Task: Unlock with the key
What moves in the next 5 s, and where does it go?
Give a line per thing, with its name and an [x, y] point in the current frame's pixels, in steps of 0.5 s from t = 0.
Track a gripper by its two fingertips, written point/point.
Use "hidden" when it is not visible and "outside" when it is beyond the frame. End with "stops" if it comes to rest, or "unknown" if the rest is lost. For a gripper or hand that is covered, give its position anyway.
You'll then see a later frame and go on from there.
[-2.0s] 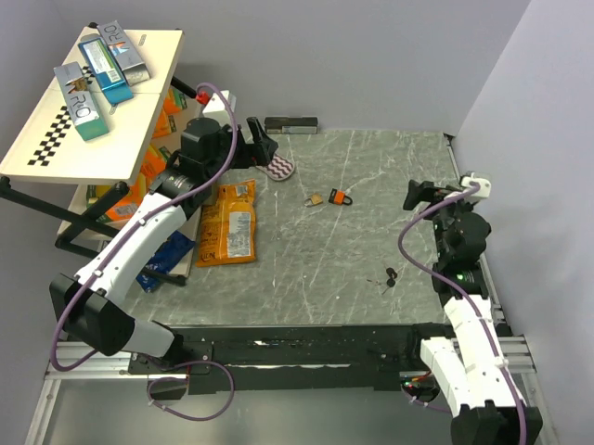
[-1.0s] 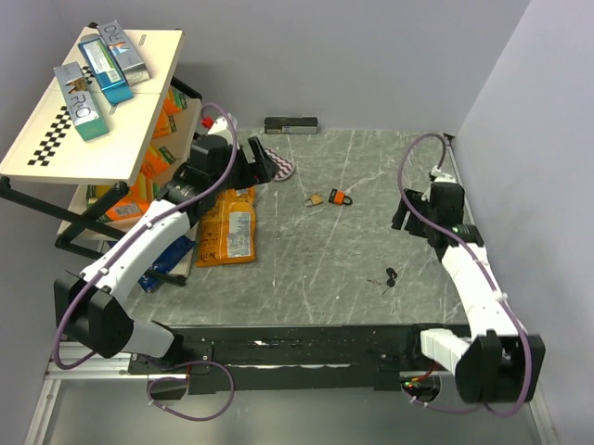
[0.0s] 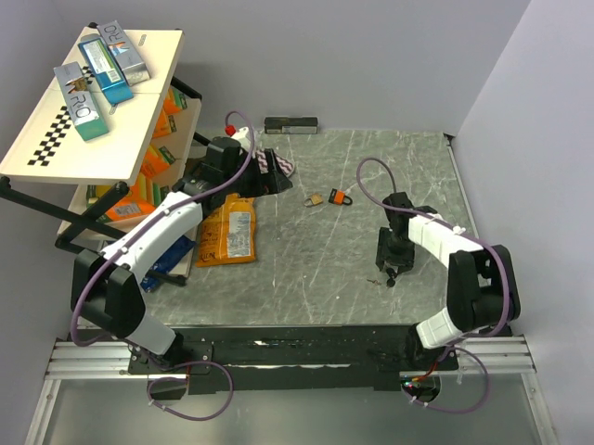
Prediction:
black-headed keys on a ring: [390, 279] [390, 279] [386, 277] [380, 276] [379, 275] [379, 275] [379, 275] [379, 275] [378, 276] [379, 275] [373, 251]
robot's left gripper: [265, 188]/[291, 184] [263, 185]/[289, 183] [263, 183]/[289, 181] [272, 180]/[295, 178] [286, 183]/[305, 177] [294, 191]/[307, 182] [291, 198]/[306, 189] [288, 203]/[305, 195] [287, 205]/[304, 197] [284, 200]/[301, 193] [285, 197]/[300, 192]
robot's right gripper: [382, 270]/[398, 273] [384, 273]/[397, 276] [386, 269]/[392, 270] [376, 260]/[376, 260] [352, 239]/[352, 239] [336, 218]/[336, 218] [372, 251]/[388, 253] [377, 265]/[388, 266] [377, 270]/[385, 271] [380, 273]/[380, 273] [373, 247]/[373, 247]

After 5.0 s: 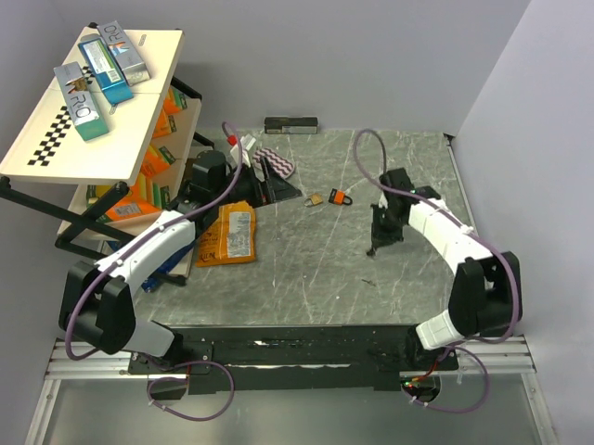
black-headed keys on a ring: [372, 250] [330, 196] [320, 192] [320, 193] [325, 193] [326, 207] [327, 217] [328, 220] [322, 220] [321, 215] [327, 187]
robot's left gripper: [285, 197]/[300, 192] [297, 194]/[306, 195] [316, 200]/[316, 205] [318, 202]/[318, 205] [318, 202]/[318, 202] [317, 204]/[317, 204] [314, 219]/[314, 219] [315, 218]/[315, 218] [316, 217]/[316, 217] [312, 194]/[319, 200] [313, 176]/[316, 177]
robot's right gripper: [373, 247]/[373, 247] [334, 188]/[334, 188] [322, 181]/[322, 181] [322, 182]/[322, 182] [323, 182]/[323, 182] [322, 195]/[331, 192] [317, 205]/[322, 201] [316, 208]/[320, 204] [317, 211]/[317, 211] [320, 204]/[320, 204] [327, 175]/[327, 175]

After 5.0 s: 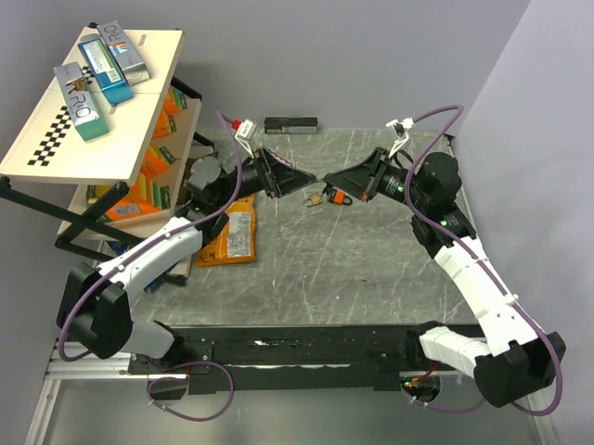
black-headed keys on a ring: [327, 187] [327, 187] [325, 192] [320, 203] [314, 221] [318, 227] [361, 202] [375, 206] [376, 212] [374, 212] [370, 211]
orange and black padlock: [340, 197] [340, 197] [340, 197] [340, 197] hidden hidden [340, 197] [340, 198] [343, 200] [338, 207] [326, 223]
robot's left gripper: [312, 176]/[316, 177] [318, 176]/[319, 177] [318, 178]/[318, 178] [311, 197]/[311, 197] [308, 209]/[308, 209] [310, 197]/[314, 204] [315, 165]/[334, 165] [327, 187]/[349, 188] [332, 192]/[354, 196] [334, 194]/[345, 196] [317, 216]/[330, 216]
robot's right gripper: [327, 176]/[327, 176] [328, 174]/[328, 174] [326, 178]/[331, 177] [326, 196]/[331, 191] [314, 217]/[316, 215] [316, 217]/[316, 217] [372, 187]/[372, 187] [383, 201]/[383, 201] [381, 207]/[381, 207] [380, 208]/[380, 208] [375, 205]/[375, 205]

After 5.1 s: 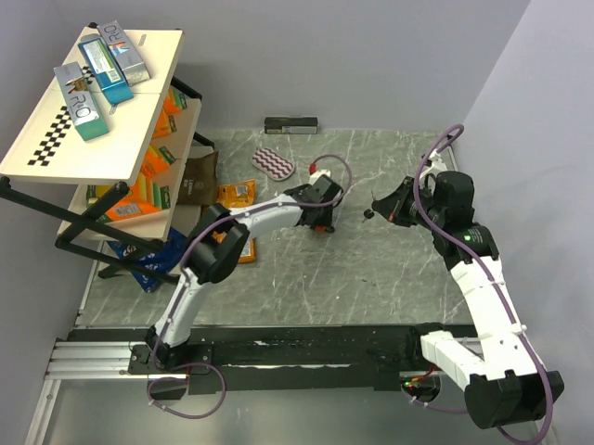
black-headed keys on a ring: [369, 211] [368, 213] [368, 213] [369, 213] [369, 213] [369, 213] [369, 213] [369, 213] [364, 215] [344, 214] [333, 204]
orange and black padlock: [323, 227] [295, 237] [294, 236] [296, 236] [299, 236] [302, 236] [306, 231] [311, 226] stops
robot's left gripper: [313, 221]/[325, 221] [282, 232]/[297, 230] [273, 237]/[300, 231] [293, 243]/[320, 237] [298, 239]/[325, 235] [292, 239]/[319, 237] [301, 243]/[328, 242] [319, 236]/[344, 234] [322, 181]/[345, 171] [325, 200]/[345, 186] [332, 202]/[342, 194]
robot's right gripper: [375, 205]/[375, 205] [373, 206]/[373, 206] [374, 206]/[374, 206] [374, 206]/[374, 206] [374, 207]/[374, 207] [375, 208]/[375, 208] [374, 208]/[374, 208] [375, 208]/[375, 208] [365, 212]/[365, 212] [346, 209]/[346, 209] [340, 206]/[340, 206]

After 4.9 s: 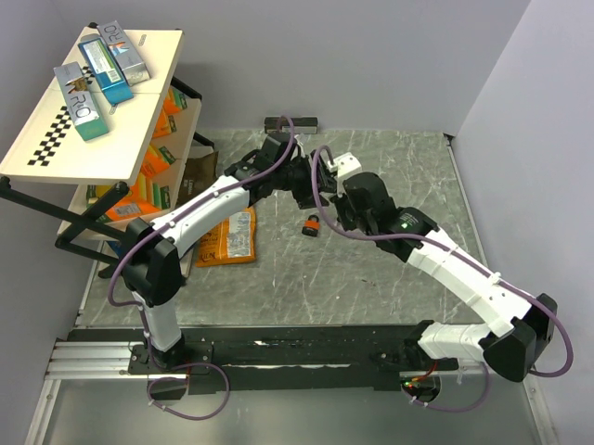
black-headed keys on a ring: [336, 204] [325, 205] [320, 210] [316, 208] [315, 206] [316, 206] [316, 210] [325, 209] [341, 204] [353, 206] [353, 209]
robot's left gripper: [328, 203]/[344, 191] [338, 199]/[340, 198] [332, 200]/[332, 200] [315, 191]/[316, 191] [320, 194]/[320, 194] [321, 194]/[321, 194] [322, 193]/[322, 193] [317, 195]/[326, 192] [283, 180]/[306, 177] [295, 227]/[321, 232] [298, 227]/[322, 233]
robot's right gripper: [342, 208]/[342, 208] [336, 206]/[336, 206] [326, 211]/[341, 202] [324, 204]/[337, 198] [316, 209]/[320, 207] [315, 208]/[317, 207] [315, 206]/[315, 205] [315, 207]/[315, 207] [343, 199]/[343, 199] [356, 201]/[356, 201] [356, 203]/[356, 203]

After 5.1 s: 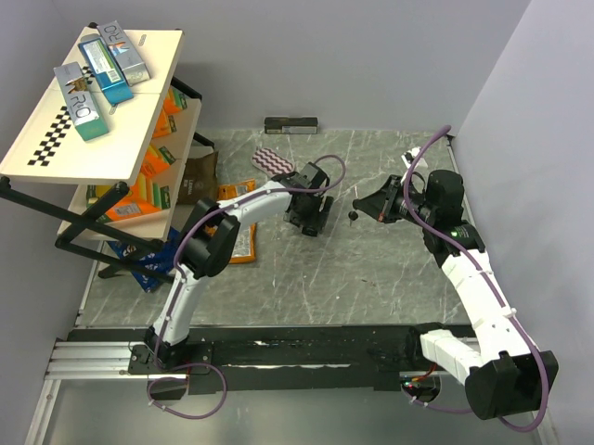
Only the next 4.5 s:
black-headed keys on a ring: [354, 210] [354, 210] [348, 215] [336, 221] [327, 227] [325, 230] [325, 229] [325, 226] stops
orange and black padlock: [311, 225] [310, 225] [306, 212] [310, 204] [316, 205] [316, 205] [317, 205] [317, 202] stops
robot's left gripper: [299, 225]/[321, 232] [301, 224]/[319, 231] [304, 223]/[315, 224] [313, 192]/[323, 185] [316, 206]/[325, 199] [317, 206]/[326, 199] [317, 206]/[326, 199] [318, 203]/[327, 196] stops
robot's right gripper: [356, 203]/[356, 203] [356, 203]/[356, 203] [356, 205]/[356, 205] [336, 219]/[336, 219] [327, 222]/[327, 222] [326, 226]/[326, 226] [327, 225]/[327, 225] [327, 222]/[327, 222] stops

